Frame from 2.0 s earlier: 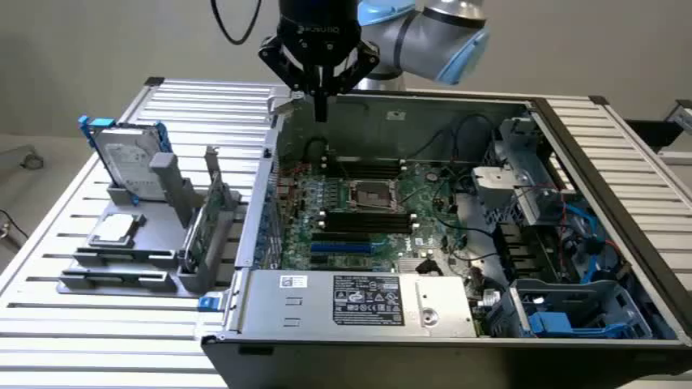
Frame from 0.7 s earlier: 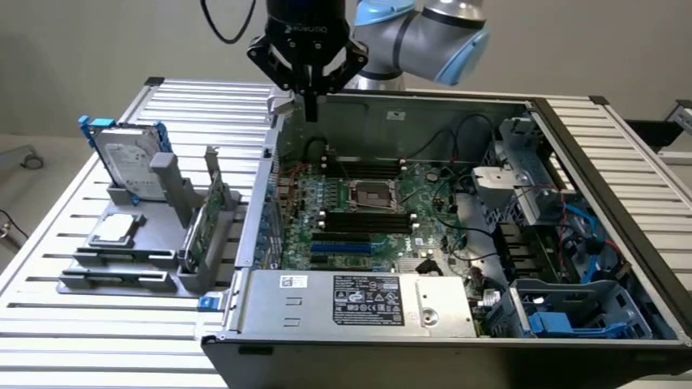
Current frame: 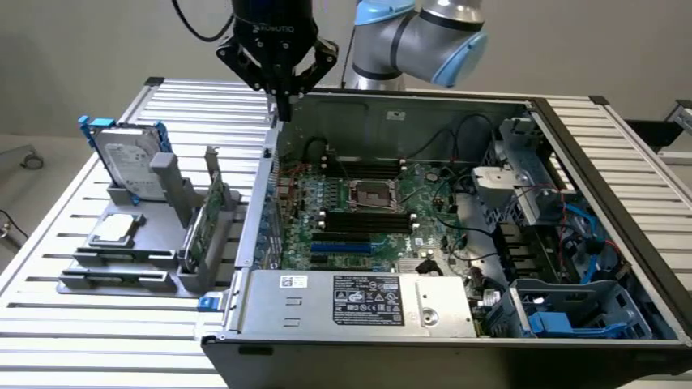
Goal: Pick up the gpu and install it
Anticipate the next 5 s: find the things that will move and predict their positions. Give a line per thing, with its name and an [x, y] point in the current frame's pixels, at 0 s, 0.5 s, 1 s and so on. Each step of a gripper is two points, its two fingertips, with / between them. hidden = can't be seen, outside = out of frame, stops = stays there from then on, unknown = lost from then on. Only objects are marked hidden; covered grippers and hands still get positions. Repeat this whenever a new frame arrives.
gripper: [285, 117]/[285, 117] [267, 120]/[266, 120] [249, 123]/[249, 123] [232, 126]/[232, 126] [222, 129]/[222, 129] [214, 132]/[214, 132] [207, 136]/[207, 136] [203, 143]/[203, 143] [198, 151]/[198, 151] [190, 158]/[189, 158] [187, 159]/[187, 158]

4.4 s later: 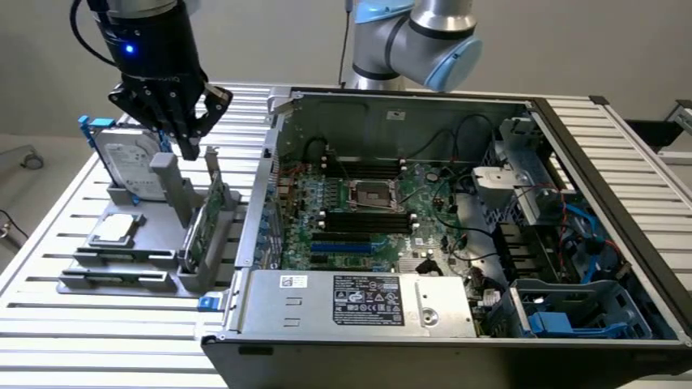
gripper: [192, 157]/[192, 157] [187, 159]/[187, 159] [187, 159]/[187, 159] [187, 159]/[187, 159] [191, 159]/[183, 158] [198, 163]/[177, 161] [198, 170]/[177, 168] [199, 176]/[178, 175] [200, 182]/[179, 181] [201, 188]/[180, 187] [202, 193]/[182, 192]

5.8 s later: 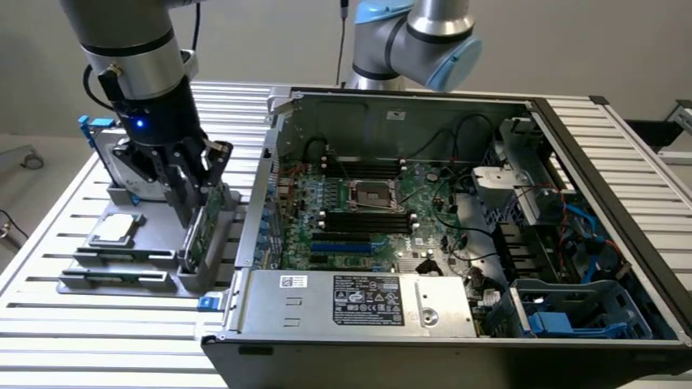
gripper: [204, 201]/[184, 200] [205, 206]/[185, 205] [206, 210]/[187, 209] [208, 214]/[188, 214] [209, 218]/[190, 217] [211, 220]/[192, 219] stops

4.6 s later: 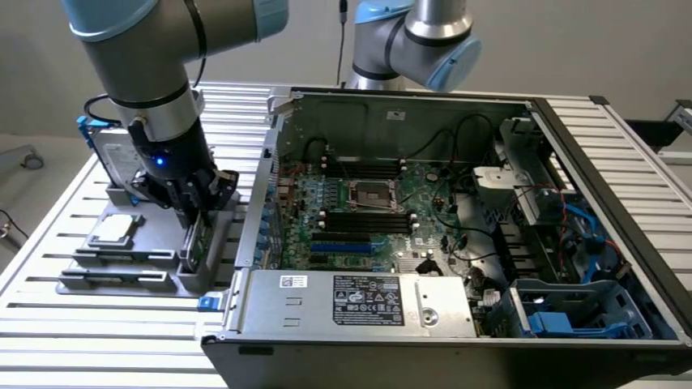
green graphics card: [203, 223] [203, 223] [203, 223] [203, 223] [202, 223] [200, 221] [198, 218] [196, 216] [190, 204] [187, 194] [189, 184]
gripper: [210, 222]/[196, 222] [212, 222]/[194, 222] [214, 222]/[191, 222] [212, 221]/[189, 221] [211, 221]/[188, 221] [205, 221]/[194, 221] [204, 218]/[192, 218] [200, 208]/[188, 208] [196, 197]/[184, 197] [193, 185]/[180, 185] [194, 173]/[181, 173]

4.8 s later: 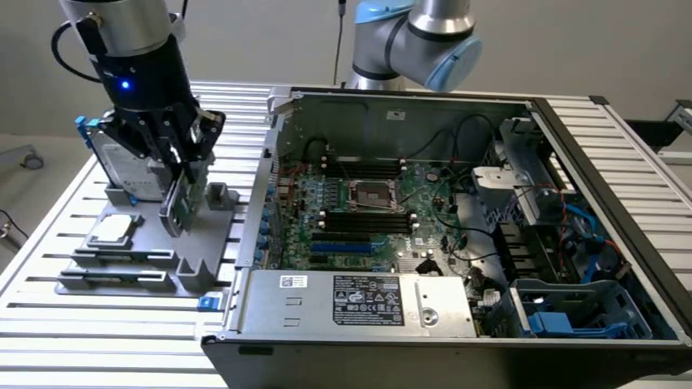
green graphics card: [186, 188] [193, 179] [202, 168] [216, 157] [234, 144] [252, 139] [270, 139] [292, 142] [314, 144] [336, 147] [358, 149]
gripper: [193, 178]/[179, 178] [199, 165]/[185, 165] [211, 151]/[197, 151] [226, 136]/[211, 136] [243, 122]/[227, 122] [263, 120]/[248, 120] [284, 121]/[268, 120] [304, 122]/[289, 121] [325, 123]/[310, 122] [345, 126]/[330, 125] [364, 131]/[350, 130]

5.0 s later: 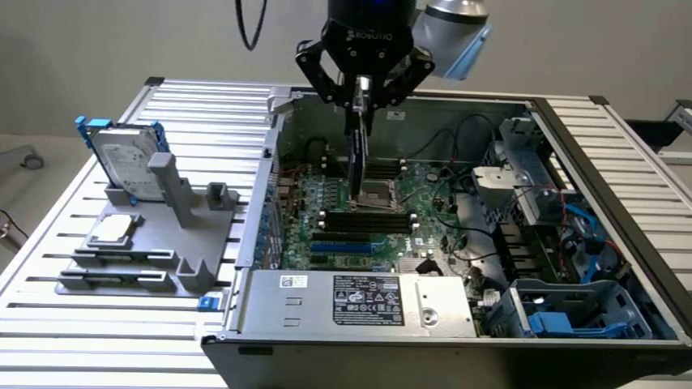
green graphics card: [358, 149] [377, 150] [389, 150] [392, 151] [394, 151] [394, 151] [394, 151] [394, 155] [394, 159] [395, 163] [395, 169]
gripper: [364, 131]/[350, 130] [383, 135]/[369, 134] [397, 137]/[383, 136] [397, 137]/[383, 137] [397, 137]/[383, 137] [397, 137]/[383, 137] [396, 138]/[383, 137] [394, 141]/[381, 141] [393, 146]/[381, 147] [392, 150]/[380, 151] [391, 154]/[379, 156]

